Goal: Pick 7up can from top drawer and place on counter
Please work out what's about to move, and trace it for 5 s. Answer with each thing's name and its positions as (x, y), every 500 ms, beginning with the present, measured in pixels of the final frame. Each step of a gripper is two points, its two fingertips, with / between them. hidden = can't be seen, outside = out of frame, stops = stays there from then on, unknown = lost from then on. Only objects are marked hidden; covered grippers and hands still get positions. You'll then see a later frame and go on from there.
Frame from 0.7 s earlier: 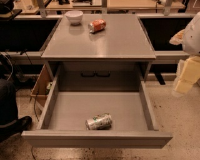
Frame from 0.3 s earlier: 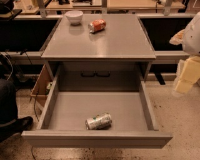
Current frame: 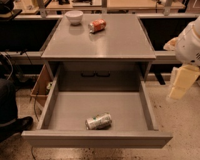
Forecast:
silver 7up can: (99, 121) (99, 121) (99, 121) (99, 121) (99, 121) (99, 121) (99, 121) (99, 121) (97, 121) (93, 118) (91, 112)
robot gripper with yellow fingers: (170, 100)/(164, 48) (152, 113)/(145, 65) (138, 121)/(131, 77) (131, 122)/(125, 80) (125, 122)/(120, 82) (118, 122)/(115, 84) (112, 124)/(109, 87) (106, 128)/(104, 91) (100, 129)/(99, 96) (95, 128)/(94, 102) (93, 118)/(93, 103)

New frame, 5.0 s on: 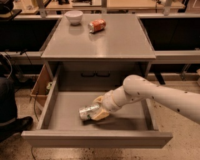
silver 7up can: (91, 112) (94, 103) (101, 90) (109, 75) (110, 60) (107, 47) (105, 45) (104, 44) (103, 43) (102, 43) (101, 45)
robot gripper with yellow fingers: (93, 118)/(93, 103) (97, 110)/(97, 95) (104, 97)/(104, 82) (112, 82)/(113, 67) (113, 67)/(114, 52) (109, 54)/(111, 40) (106, 51)/(109, 38) (104, 50)/(107, 38) (103, 50)/(107, 38) (104, 52)/(109, 36) (107, 55)/(113, 31)

